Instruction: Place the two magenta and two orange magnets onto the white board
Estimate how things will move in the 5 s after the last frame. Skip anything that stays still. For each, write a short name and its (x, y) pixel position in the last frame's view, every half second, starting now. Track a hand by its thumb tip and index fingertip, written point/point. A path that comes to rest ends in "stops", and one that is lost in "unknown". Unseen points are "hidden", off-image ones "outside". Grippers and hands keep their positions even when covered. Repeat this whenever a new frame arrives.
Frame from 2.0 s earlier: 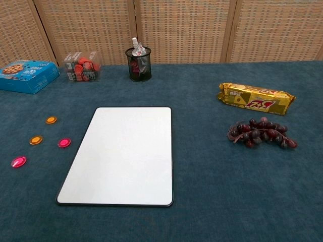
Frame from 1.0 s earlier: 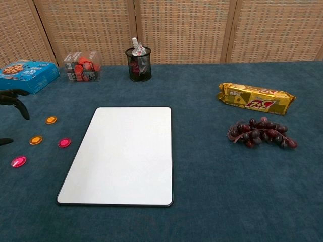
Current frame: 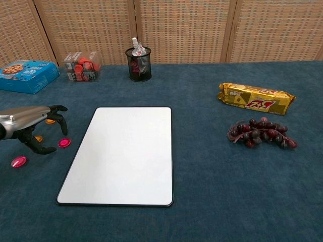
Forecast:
magenta round magnet: (64, 143) (63, 146) (71, 145) (79, 177) (83, 186) stops
magenta round magnet: (19, 162) (19, 162) (19, 162) hidden (19, 162) (19, 162) (19, 162) (19, 162) (21, 163) (41, 157) (79, 157)
five-fingered robot hand: (56, 149)/(66, 135) (58, 152)/(64, 140) (66, 151)/(74, 139) (73, 185)/(83, 170) (37, 174)/(67, 129) (6, 169)/(24, 147) (10, 166)/(25, 149) (12, 169)/(25, 154) (16, 169)/(25, 156) (37, 163)/(45, 150) (74, 164)/(82, 151)

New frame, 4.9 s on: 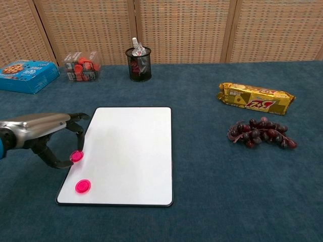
magenta round magnet: (77, 156) (86, 161) (90, 165) stops
orange round magnet: hidden hidden hidden (36, 140) (36, 140) (36, 140) (36, 140) (36, 140) (35, 142) (36, 134) (81, 145)
five-fingered robot hand: (72, 163)/(80, 150) (82, 168)/(90, 156) (75, 163)/(96, 125) (28, 143)/(41, 125) (27, 145)/(39, 128) (29, 145)/(39, 132) (31, 147)/(40, 135) (31, 147)/(39, 136) (31, 147)/(38, 137) (32, 138)/(39, 129) (75, 151)/(85, 139)

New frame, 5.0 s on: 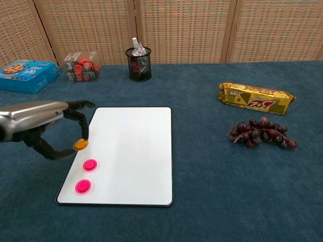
orange round magnet: (81, 145) (101, 172) (112, 183) (116, 187) stops
five-fingered robot hand: (75, 151)/(85, 139) (95, 178)/(106, 166) (104, 188)/(119, 172) (99, 175)/(123, 142) (65, 129)/(83, 103) (44, 115)/(54, 103) (45, 120)/(54, 110) (47, 124)/(54, 114) (48, 126)/(55, 116) stops

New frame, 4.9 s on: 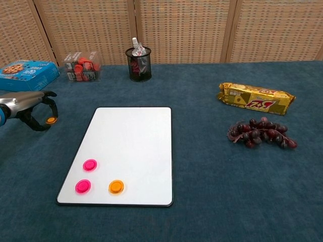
orange round magnet: (51, 120) (50, 120) (48, 118) (50, 113) (82, 123) (110, 134) (118, 152) (115, 159) (114, 162) (115, 163) (116, 164)
five-fingered robot hand: (50, 126)/(56, 117) (48, 126)/(55, 117) (46, 122)/(52, 114) (47, 117)/(54, 110) (79, 127)/(87, 120) (106, 139)/(116, 131) (114, 158)/(124, 149) (110, 164)/(121, 156) (109, 167)/(121, 159) stops

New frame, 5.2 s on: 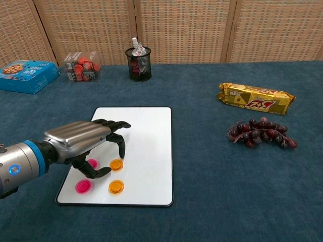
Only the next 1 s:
five-fingered robot hand: (111, 169)/(122, 158) (102, 150)/(122, 126) outside

